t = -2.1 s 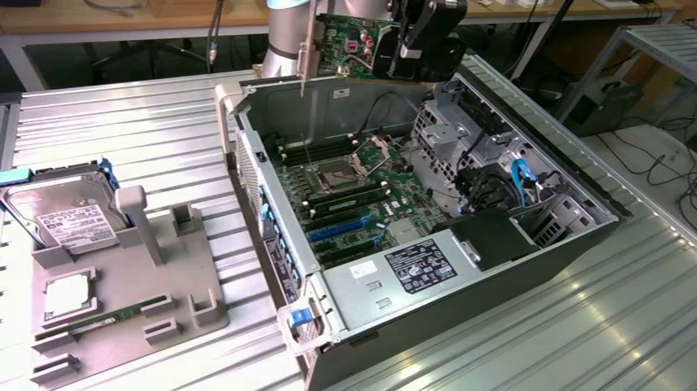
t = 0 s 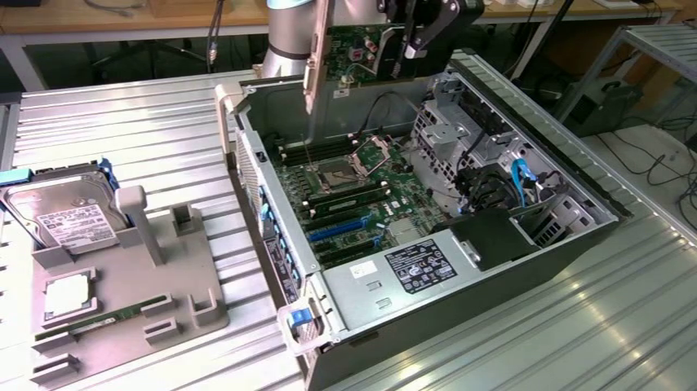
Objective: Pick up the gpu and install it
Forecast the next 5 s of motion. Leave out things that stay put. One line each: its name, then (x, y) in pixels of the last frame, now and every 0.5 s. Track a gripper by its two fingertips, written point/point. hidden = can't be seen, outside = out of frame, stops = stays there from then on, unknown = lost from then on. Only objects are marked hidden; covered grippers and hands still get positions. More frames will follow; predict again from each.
green graphics card with metal bracket: (382, 52) (383, 52) (384, 52) (385, 52) (386, 52) (387, 52) (384, 57) (381, 65) (383, 71) stops
gripper: (392, 66)/(401, 76) (391, 66)/(401, 76) (390, 66)/(401, 75) (390, 66)/(401, 75) (389, 66)/(402, 75) (389, 66)/(402, 75) (388, 71)/(401, 80) (387, 77)/(398, 86) (390, 83)/(401, 92) stops

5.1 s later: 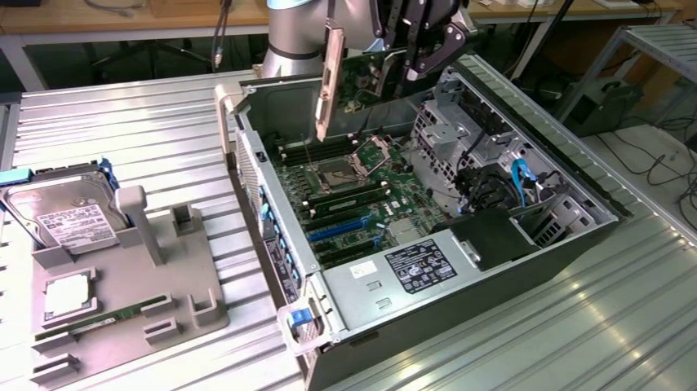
green graphics card with metal bracket: (383, 76) (383, 78) (383, 80) (382, 83) (382, 85) (381, 87) (380, 89) (380, 90) (380, 92) (379, 94) (377, 99)
gripper: (390, 86)/(401, 95) (390, 87)/(401, 96) (389, 89)/(400, 98) (389, 91)/(399, 101) (388, 94)/(399, 103) (388, 95)/(398, 105) (387, 97)/(398, 106) (387, 98)/(397, 108) (386, 100)/(397, 109) (386, 102)/(396, 111) (384, 107)/(394, 117)

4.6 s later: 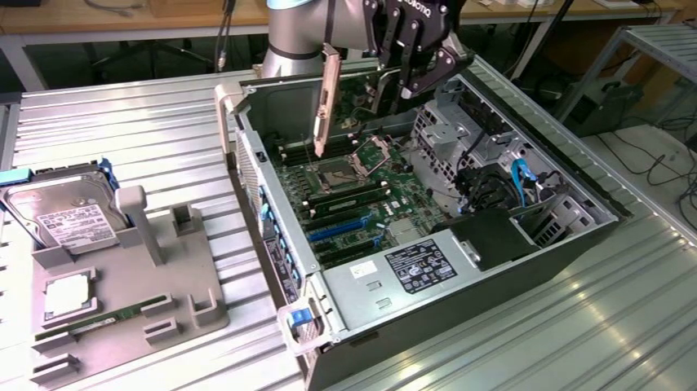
green graphics card with metal bracket: (379, 95) (376, 100) (373, 106) (370, 112) (370, 114) (369, 116) (369, 119) (368, 121) (368, 123) stops
gripper: (386, 103)/(396, 112) (384, 109)/(394, 118) (383, 115)/(391, 125) (382, 119)/(390, 129) (381, 122)/(389, 132) (381, 124)/(388, 134) (380, 125)/(388, 135) (380, 127)/(387, 137) (379, 129)/(387, 139) stops

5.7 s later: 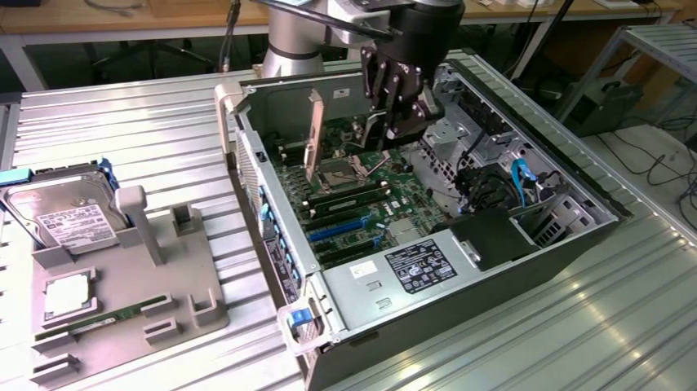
green graphics card with metal bracket: (366, 131) (367, 133) (368, 135) (368, 138) (367, 141) (366, 143) (364, 146) (362, 148) (360, 150) stops
gripper: (377, 138)/(385, 148) (378, 140)/(385, 150) (380, 142)/(387, 151) (380, 144)/(387, 153) (380, 147)/(386, 156) (377, 150)/(384, 159) (373, 153)/(380, 162) (373, 155)/(379, 164) stops

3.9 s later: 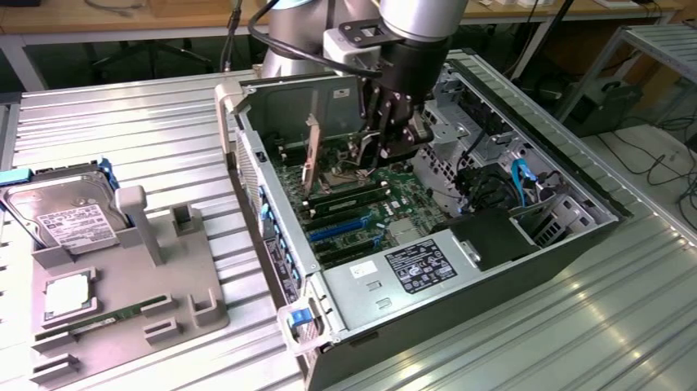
green graphics card with metal bracket: (360, 150) (360, 152) (360, 153) (360, 155) (359, 157) (357, 159) (354, 164) (351, 168) (349, 172) (348, 176) (347, 180)
gripper: (372, 156)/(379, 165) (372, 157)/(379, 166) (372, 158)/(378, 168) (372, 159)/(378, 169) (371, 162)/(378, 172) (370, 166)/(376, 175) (367, 170)/(373, 180) (364, 174)/(369, 184) (361, 177)/(366, 187) (359, 181)/(365, 190) (358, 183)/(364, 192)

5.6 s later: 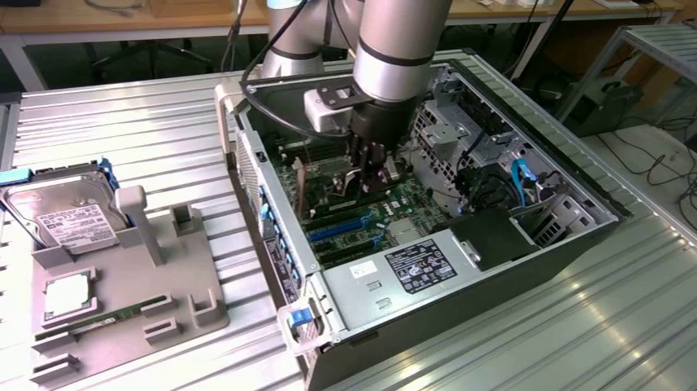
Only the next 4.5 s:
green graphics card with metal bracket: (345, 184) (344, 188) (343, 192) (342, 197) (340, 201) (340, 204) (340, 205) (338, 206) stops
gripper: (357, 187)/(363, 197) (357, 196)/(363, 205) (353, 205)/(358, 215) (355, 209)/(360, 219) (352, 211)/(357, 220) (351, 212)/(356, 221) (350, 213)/(355, 223) stops

